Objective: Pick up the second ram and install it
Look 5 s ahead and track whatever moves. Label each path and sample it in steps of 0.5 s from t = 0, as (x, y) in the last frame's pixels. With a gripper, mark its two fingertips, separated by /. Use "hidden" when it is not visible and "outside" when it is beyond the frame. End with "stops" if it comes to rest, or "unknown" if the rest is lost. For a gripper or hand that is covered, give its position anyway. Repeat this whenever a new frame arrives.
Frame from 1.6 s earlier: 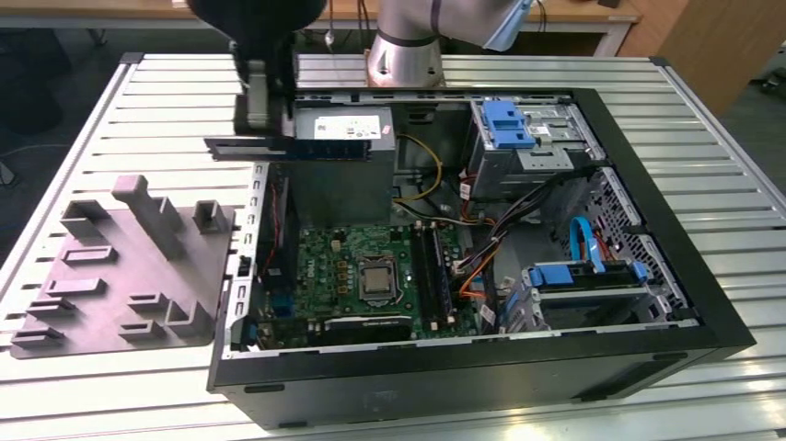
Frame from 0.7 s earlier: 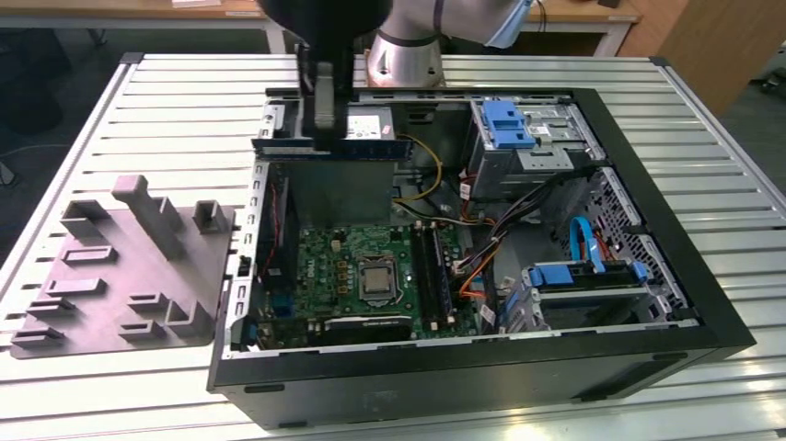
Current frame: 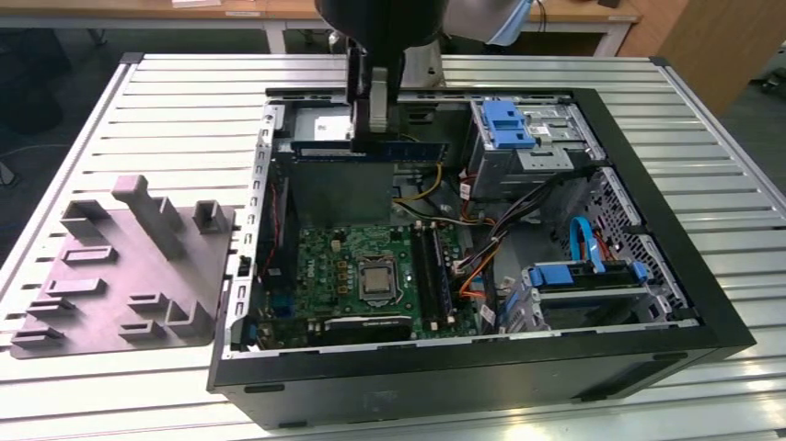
dark blue RAM stick: (370, 151) (372, 155) (378, 160) (389, 167) (393, 173) (393, 178) (393, 184) (393, 189) stops
gripper: (363, 157)/(363, 159) (366, 160)/(366, 162) (372, 166)/(373, 167) (385, 171)/(385, 172) (389, 177)/(389, 179) (390, 183)/(390, 185) (390, 189)/(390, 191) (390, 195)/(390, 196) stops

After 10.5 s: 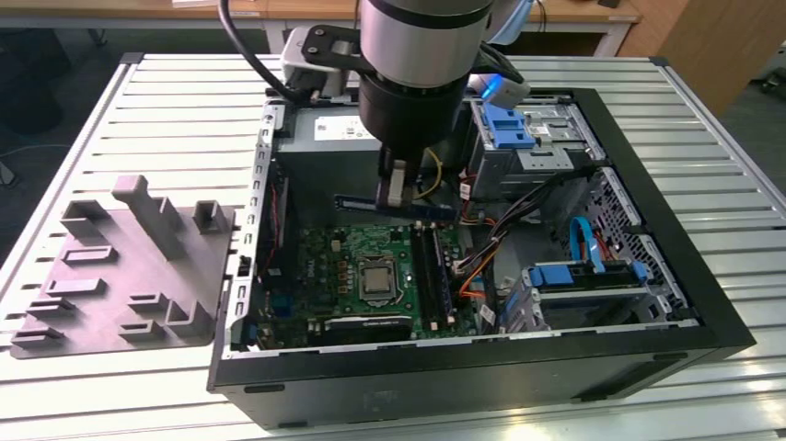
dark blue RAM stick: (395, 208) (397, 208) (399, 209) (402, 209) (404, 212) (407, 214) (410, 216) (413, 218) (415, 221) stops
gripper: (395, 213)/(395, 214) (397, 212)/(396, 214) (398, 212)/(398, 214) (400, 212)/(399, 214) (402, 213)/(401, 214) (403, 213)/(403, 214) (405, 214)/(404, 215) (407, 214)/(406, 215) stops

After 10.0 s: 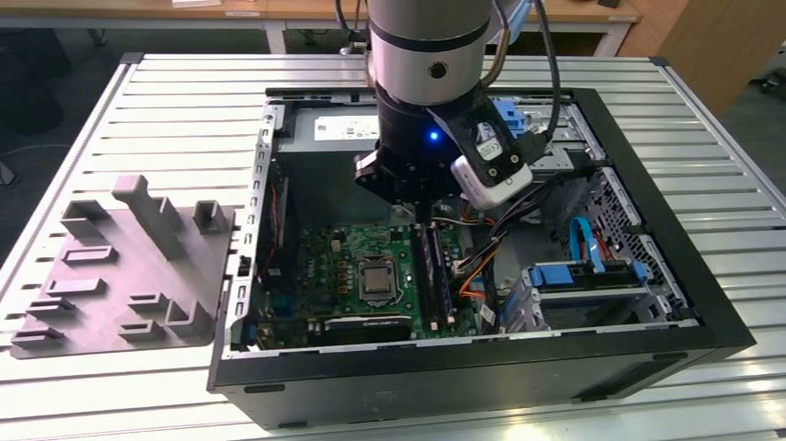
dark blue RAM stick: (425, 239) (425, 242) (425, 245) (426, 247) (427, 249) (428, 252) (430, 254) (431, 257) stops
gripper: (426, 223)/(424, 224) (425, 225)/(424, 225) (425, 229)/(423, 229) (424, 231)/(423, 232) (424, 235)/(423, 236) (429, 239)/(428, 239) (435, 241)/(433, 241) (436, 245)/(435, 245) (436, 249)/(435, 249) stops

